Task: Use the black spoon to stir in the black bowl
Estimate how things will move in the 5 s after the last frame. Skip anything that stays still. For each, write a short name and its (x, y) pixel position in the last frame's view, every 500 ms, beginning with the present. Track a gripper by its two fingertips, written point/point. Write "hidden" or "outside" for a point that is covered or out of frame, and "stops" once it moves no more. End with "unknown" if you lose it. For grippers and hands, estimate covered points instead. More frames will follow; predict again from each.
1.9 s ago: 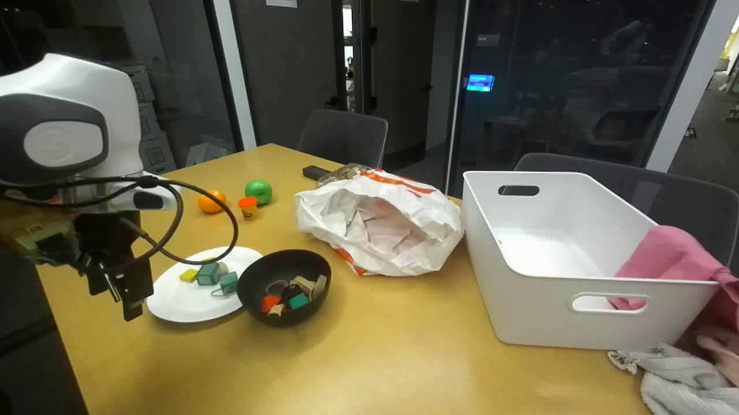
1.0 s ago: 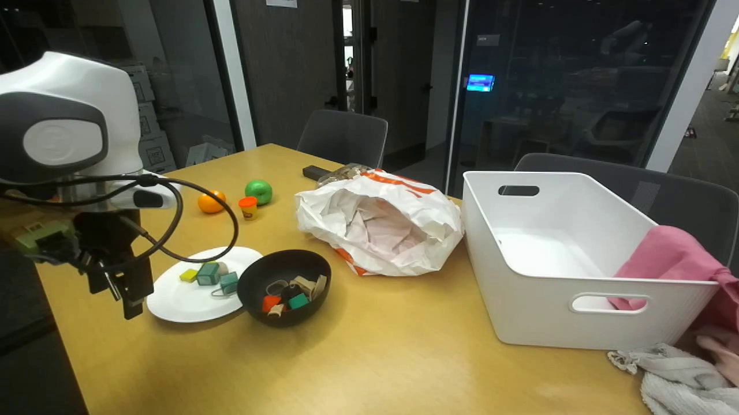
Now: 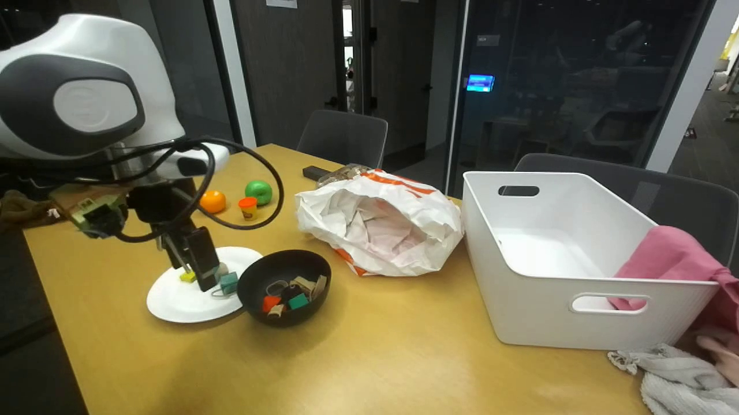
black spoon: (284, 303) (284, 303) (284, 303) (284, 303) (284, 303) (284, 303) (288, 301) (295, 292) (300, 280) (312, 293) (296, 296)
black bowl: (284, 287) (284, 287) (284, 287) (284, 287) (284, 287) (284, 287) (290, 286) (297, 286) stops
red toy strawberry: (271, 304) (271, 304) hidden hidden hidden hidden hidden hidden (286, 302) stops
gripper: (207, 288)/(180, 268) (248, 302)/(226, 275) (264, 321)/(237, 288) (271, 329)/(238, 295) (280, 325)/(243, 296) (283, 322)/(251, 297) (276, 321)/(266, 313) (273, 313)/(269, 310) (274, 303)/(269, 301) (298, 310)/(293, 308) (275, 308)/(271, 308)

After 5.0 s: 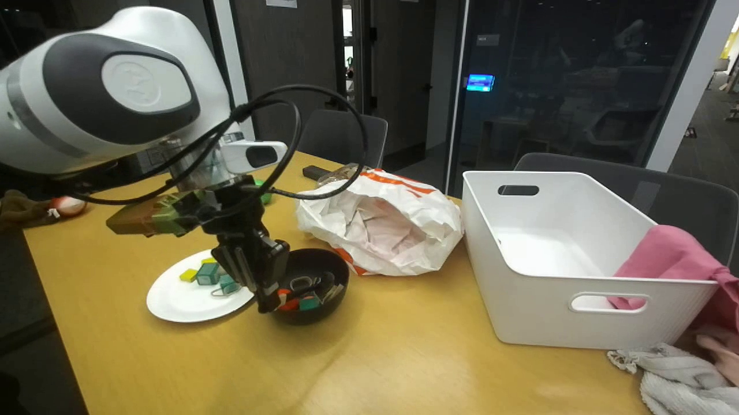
black spoon: (296, 296) (297, 305) (293, 309) (290, 311) (280, 309) (268, 305) (260, 295) (263, 281) (272, 267) (282, 260) (292, 262)
red toy strawberry: (285, 300) (285, 299) (287, 299) (288, 299) (295, 290) (299, 285) (301, 285) (303, 283) (303, 280) (299, 279) (289, 279)
green block: (309, 303) (309, 304) hidden hidden hidden (285, 294) (281, 281) (288, 272) (298, 265) (303, 266) (305, 278)
orange round block: hidden hidden hidden hidden hidden (308, 310) (303, 310) (298, 307) (288, 302) (282, 299) (281, 299)
gripper: (275, 308)/(271, 308) (278, 317)/(273, 317) (271, 325)/(266, 325) (268, 327)/(263, 328) (260, 324)/(255, 325) (249, 311)/(243, 312) (241, 299)/(235, 299) (245, 291)/(240, 290) (253, 279)/(248, 279) (280, 259)/(275, 260) (281, 256)/(277, 258)

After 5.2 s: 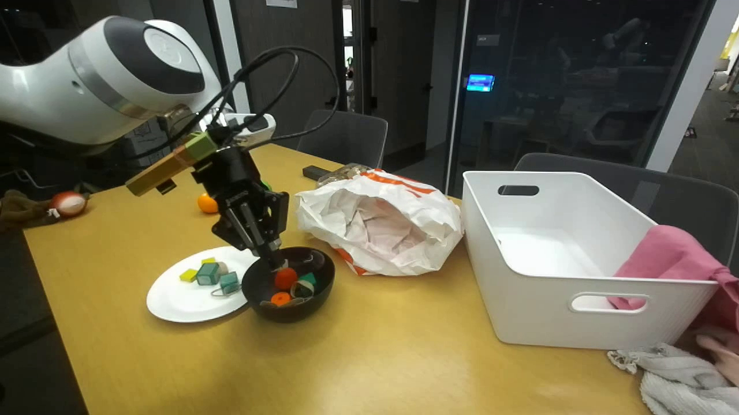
black spoon: (296, 263) (291, 278) (282, 288) (272, 290) (265, 284) (265, 285) (267, 287) (269, 290) (261, 281) (262, 265) (264, 255)
red toy strawberry: (285, 279) (280, 282) (271, 282) (262, 284) (259, 290) (260, 289) (263, 286) (265, 283) (262, 280) (258, 277) (263, 286)
green block: (306, 282) (297, 286) (287, 285) (278, 283) (276, 280) (281, 279) (289, 279) (296, 279) (291, 281) stops
gripper: (281, 265)/(276, 267) (282, 288)/(277, 289) (265, 296)/(261, 296) (256, 296)/(251, 295) (246, 288)/(241, 287) (230, 296)/(225, 294) (234, 291)/(230, 290) (250, 294)/(246, 294) (244, 284)/(240, 283) (243, 270)/(239, 268) (239, 260)/(236, 258)

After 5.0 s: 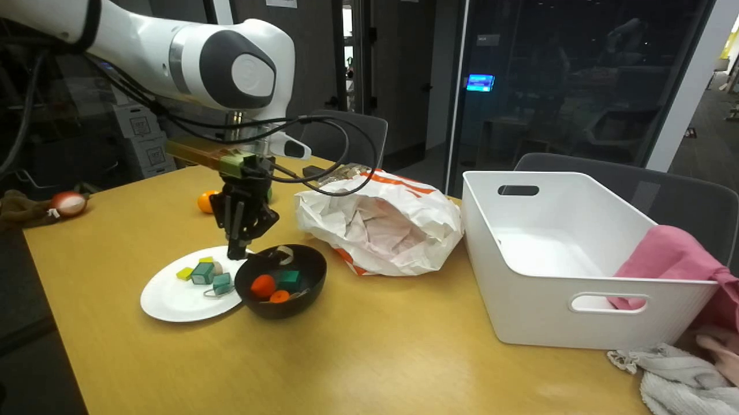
black spoon: (264, 255) (278, 269) (270, 282) (253, 291) (251, 286) (265, 272) (293, 250) (311, 247) (309, 267) (309, 275) (311, 267)
red toy strawberry: (263, 286) (263, 286) (264, 287) (264, 285) (274, 275) (290, 271) (305, 269) (290, 271) stops
orange round block: (279, 296) (279, 296) (277, 297) (270, 297) (260, 293) (263, 287) (276, 285) (275, 283) (274, 283) (269, 283) (267, 284)
gripper: (239, 260)/(236, 258) (258, 271)/(255, 270) (251, 287)/(247, 286) (246, 290)/(242, 289) (234, 286)/(230, 285) (248, 278)/(244, 277) (283, 256)/(279, 256) (298, 248)/(294, 249) (292, 274)/(288, 276) (292, 284)/(288, 285) (295, 280)/(291, 281)

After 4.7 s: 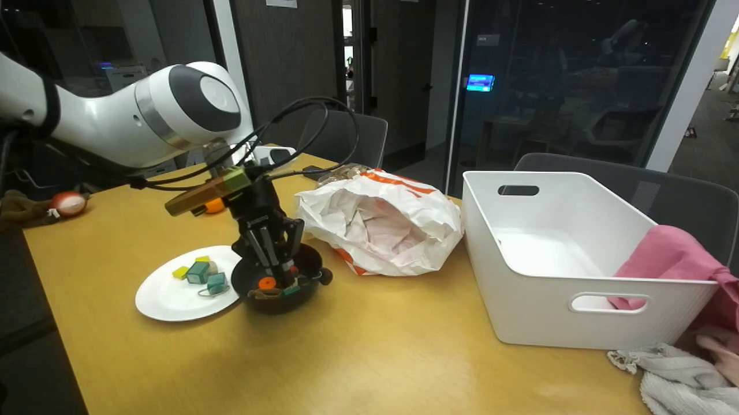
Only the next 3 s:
black spoon: (308, 278) (312, 261) (303, 249) (270, 258) (265, 278) (261, 284) (257, 290)
gripper: (291, 285)/(287, 287) (298, 274)/(294, 275) (290, 253)/(286, 255) (244, 263)/(239, 264) (246, 288)/(241, 288) (252, 292)/(235, 292) (248, 262)/(207, 260)

